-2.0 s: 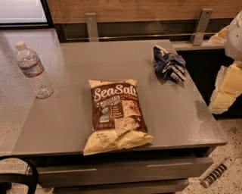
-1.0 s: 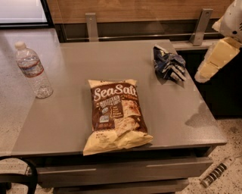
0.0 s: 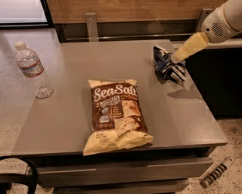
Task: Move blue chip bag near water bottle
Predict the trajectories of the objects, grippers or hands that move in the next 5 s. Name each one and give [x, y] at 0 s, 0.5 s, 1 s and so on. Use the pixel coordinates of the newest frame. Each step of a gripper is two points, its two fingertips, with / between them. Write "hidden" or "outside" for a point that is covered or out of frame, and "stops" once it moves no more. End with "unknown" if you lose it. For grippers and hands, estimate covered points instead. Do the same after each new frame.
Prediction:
blue chip bag: [169, 64] [169, 64] [169, 64] [169, 64] [168, 64] [167, 64] [167, 63] [167, 63] [168, 63] [168, 63] [177, 54]
robot gripper: [174, 59]/[179, 61] [166, 61]/[175, 63] [159, 63]/[170, 66] [154, 65]/[168, 68] [154, 68]/[169, 70] [155, 72]/[171, 71] [160, 72]/[168, 71] [162, 71]/[168, 71] [162, 71]/[168, 70] [163, 71]/[168, 70] [173, 63]/[178, 62]

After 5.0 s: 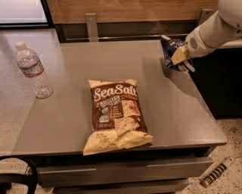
blue chip bag: [177, 54] [185, 36] [183, 27] [160, 32] [153, 33] [143, 36] [123, 40] [111, 42] [95, 48] [81, 53] [76, 56]
robot gripper: [173, 63]/[178, 62] [182, 46]/[185, 47] [181, 39]/[184, 41] [160, 44]/[164, 45] [154, 46]/[158, 47] [143, 47]/[147, 49] [121, 50]/[126, 51] [109, 52]/[114, 53] [92, 58]/[97, 58] [78, 63]/[83, 63] [74, 66]/[79, 66]

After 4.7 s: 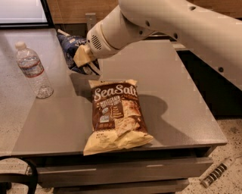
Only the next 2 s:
blue chip bag: [78, 54] [75, 58] [77, 61] [80, 62] [79, 62]
robot gripper: [76, 64]/[81, 64] [73, 67]/[78, 67] [74, 70]/[79, 69] stops

